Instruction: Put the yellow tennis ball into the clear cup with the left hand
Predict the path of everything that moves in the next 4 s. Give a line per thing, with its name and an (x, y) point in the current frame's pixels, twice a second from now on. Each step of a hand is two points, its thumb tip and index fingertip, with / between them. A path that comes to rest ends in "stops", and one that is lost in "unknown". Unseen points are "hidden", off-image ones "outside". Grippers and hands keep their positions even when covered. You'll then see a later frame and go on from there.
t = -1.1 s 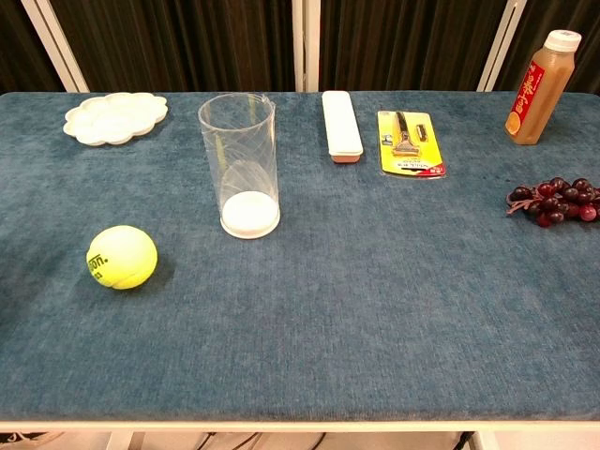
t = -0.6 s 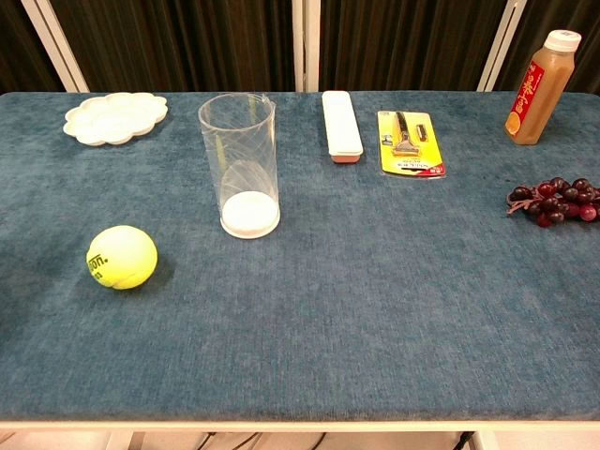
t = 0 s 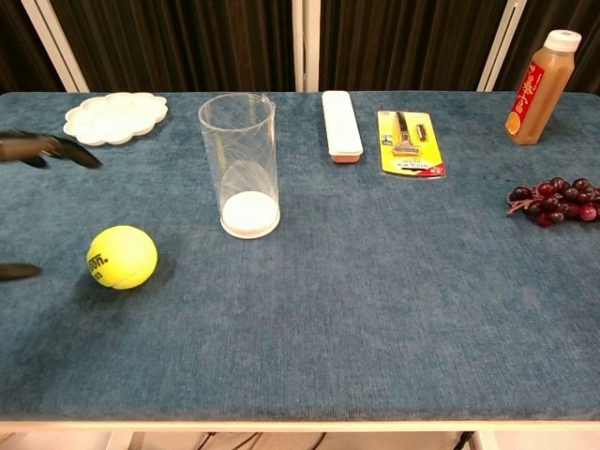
yellow tennis ball: (122, 257) (122, 257) (123, 258) (131, 191) (142, 78) (208, 66) (236, 101) (246, 203) (248, 200)
left robot hand: (39, 271)/(99, 165) (114, 303)/(172, 211) (136, 299)/(172, 236) (151, 224)/(171, 176) (168, 113)/(183, 62) (233, 100)/(245, 49) (254, 108)/(267, 55) (240, 104)/(259, 29) outside

